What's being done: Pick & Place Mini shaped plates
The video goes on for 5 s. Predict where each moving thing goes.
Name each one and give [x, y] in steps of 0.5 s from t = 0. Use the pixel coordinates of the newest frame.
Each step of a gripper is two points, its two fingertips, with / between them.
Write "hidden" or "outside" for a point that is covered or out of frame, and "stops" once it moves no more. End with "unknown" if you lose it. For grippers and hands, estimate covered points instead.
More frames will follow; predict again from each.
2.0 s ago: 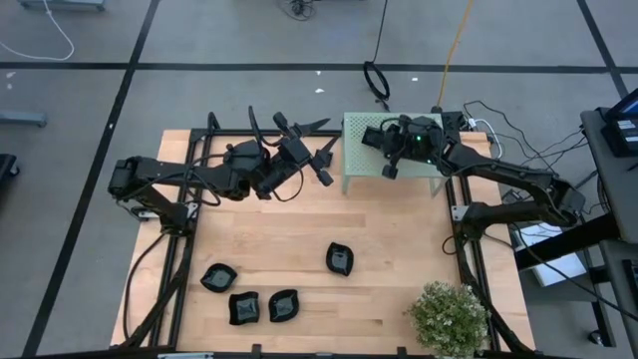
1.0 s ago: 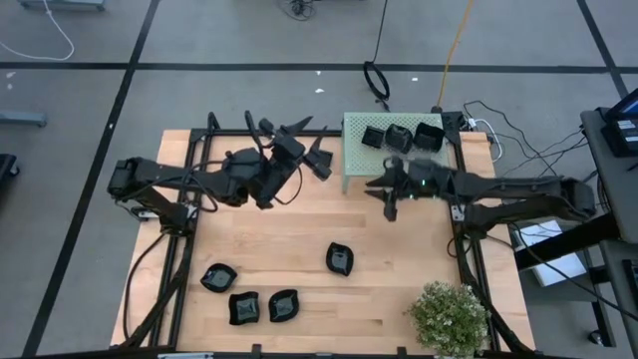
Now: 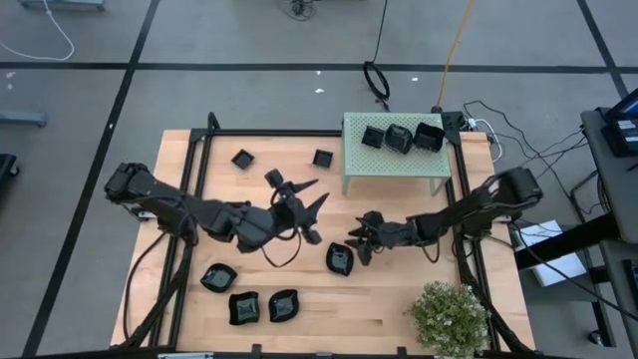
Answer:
black leaf-shaped mini plate: [340, 259] [341, 260] [340, 257] [345, 234] [373, 176] [395, 142] [400, 132] [399, 136] stops
robot's left gripper: [320, 178]/[329, 192] [320, 187]/[328, 201] [320, 187]/[328, 201] [320, 174]/[329, 187] [315, 136]/[326, 146] [304, 109]/[317, 116] [298, 97]/[311, 105] [295, 92]/[308, 97] [305, 104]/[317, 111] [323, 138]/[329, 145] [328, 141]/[334, 149]
robot's right gripper: [345, 241]/[348, 234] [343, 254]/[345, 247] [344, 254]/[344, 254] [344, 226]/[344, 226] [386, 160]/[386, 160] [406, 134]/[406, 134] [408, 123]/[408, 123] [406, 125]/[408, 123] [415, 105]/[422, 100] [423, 102]/[429, 98] [407, 120]/[412, 116]

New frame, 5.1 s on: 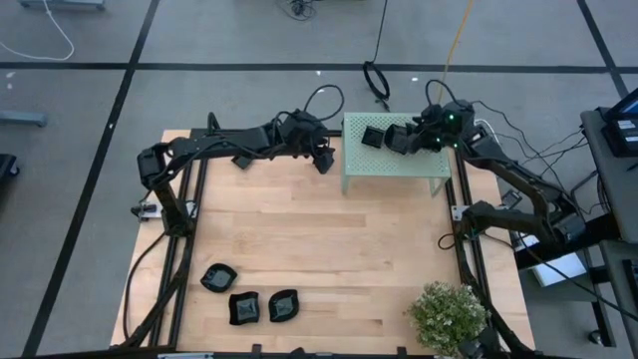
black square mini plate: [323, 159] [323, 159] [323, 159] [323, 159] [321, 157] [322, 173] [340, 207] [353, 230] stops
robot's left gripper: [328, 141]/[334, 149] [330, 143]/[334, 153] [329, 165]/[331, 175] [320, 161]/[322, 170] [315, 163]/[315, 163] [315, 176]/[315, 177] [334, 225]/[334, 226] [346, 233]/[345, 234] [338, 232]/[336, 243] [328, 208]/[330, 219] [323, 209]/[326, 220]
robot's right gripper: [406, 122]/[412, 118] [407, 116]/[413, 111] [410, 116]/[416, 110] [409, 117]/[415, 111] [409, 117]/[415, 112] [409, 117]/[415, 112] [408, 118]/[414, 112] [394, 136]/[397, 129] [385, 175]/[390, 168] [372, 207]/[374, 199] [366, 243]/[365, 234]

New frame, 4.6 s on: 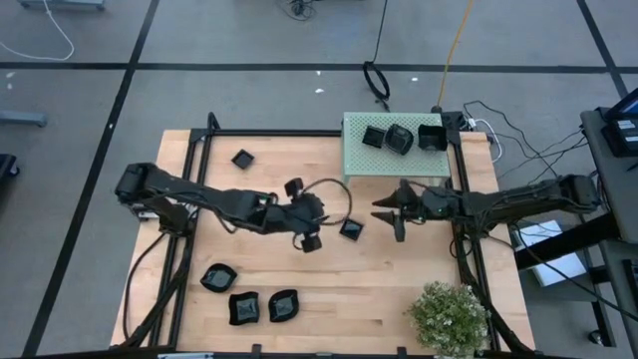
black square mini plate: [352, 229] [352, 229] [351, 229] [352, 228] [360, 208] [373, 176] [385, 145] [380, 130] [374, 134] stops
robot's left gripper: [326, 206]/[329, 216] [322, 214]/[325, 225] [320, 236]/[322, 247] [318, 246]/[319, 256] [317, 247]/[319, 258] [320, 234]/[321, 245] [333, 172]/[337, 183] [330, 120]/[337, 128] [319, 105]/[327, 113] [288, 77]/[297, 85] [282, 73]/[291, 81]
robot's right gripper: [371, 212]/[373, 204] [364, 247]/[363, 237] [359, 244]/[355, 236] [359, 235]/[356, 230] [357, 230]/[357, 230] [366, 190]/[366, 190] [383, 145]/[383, 145] [377, 134]/[377, 134] [373, 138]/[373, 138] stops

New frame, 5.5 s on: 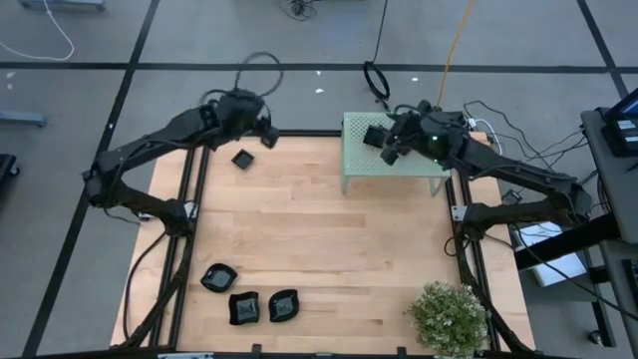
black square mini plate: [242, 160] [242, 160] [242, 160] [243, 160] [251, 167] [283, 191] [314, 216] [339, 237] [336, 242] stops
robot's left gripper: [262, 111]/[270, 117] [248, 153]/[255, 158] [247, 160]/[254, 164] [248, 161]/[253, 165] [258, 166]/[258, 167] [296, 183]/[296, 183] [342, 212]/[341, 213] [341, 248]/[341, 249] [341, 251]/[341, 256] [344, 239]/[346, 251] [327, 226]/[328, 236]
robot's right gripper: [379, 125]/[386, 116] [385, 112]/[393, 104] [385, 112]/[393, 104] [385, 112]/[393, 104] [385, 112]/[393, 104] [386, 114]/[393, 105] [371, 131]/[376, 123] [360, 188]/[362, 179] [360, 204]/[363, 194] [357, 217]/[359, 208] [340, 257]/[340, 247]

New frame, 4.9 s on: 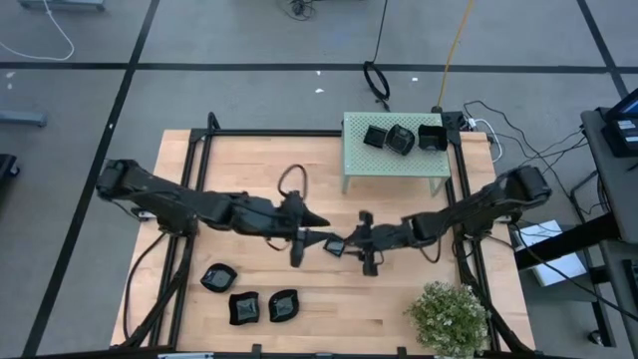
black square mini plate: [335, 245] [335, 245] [335, 246] [341, 233] [351, 196] [372, 142] [376, 132] stops
robot's left gripper: [331, 225]/[332, 236] [321, 234]/[319, 244] [318, 244]/[316, 255] [318, 245]/[315, 256] [321, 235]/[319, 246] [320, 164]/[325, 175] [313, 132]/[320, 141] [293, 107]/[301, 116] [281, 101]/[289, 110] stops
robot's right gripper: [343, 250]/[343, 241] [328, 259]/[330, 246] [329, 253]/[331, 243] [333, 256]/[333, 256] [337, 217]/[337, 216] [370, 138]/[371, 137] stops

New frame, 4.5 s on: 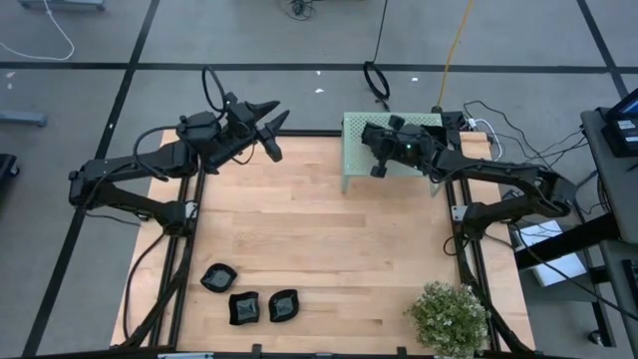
black leaf-shaped mini plate: [284, 305] [284, 305] [284, 305] [284, 305] [284, 305] [284, 305] [287, 313] [290, 321] [291, 328] stops
robot's left gripper: [280, 101]/[288, 110] [280, 100]/[288, 109] [280, 100]/[288, 109] [280, 101]/[288, 110] [273, 185]/[278, 191] [277, 262]/[280, 269] [282, 280]/[284, 288] [287, 295]/[288, 303] [286, 308]/[285, 316] stops
robot's right gripper: [365, 139]/[365, 138] [366, 137]/[366, 137] [366, 139]/[366, 138] [364, 142]/[367, 136] [376, 135]/[379, 129] [371, 143]/[374, 137] [356, 167]/[358, 161] [353, 181]/[355, 175] [353, 190]/[354, 183] stops

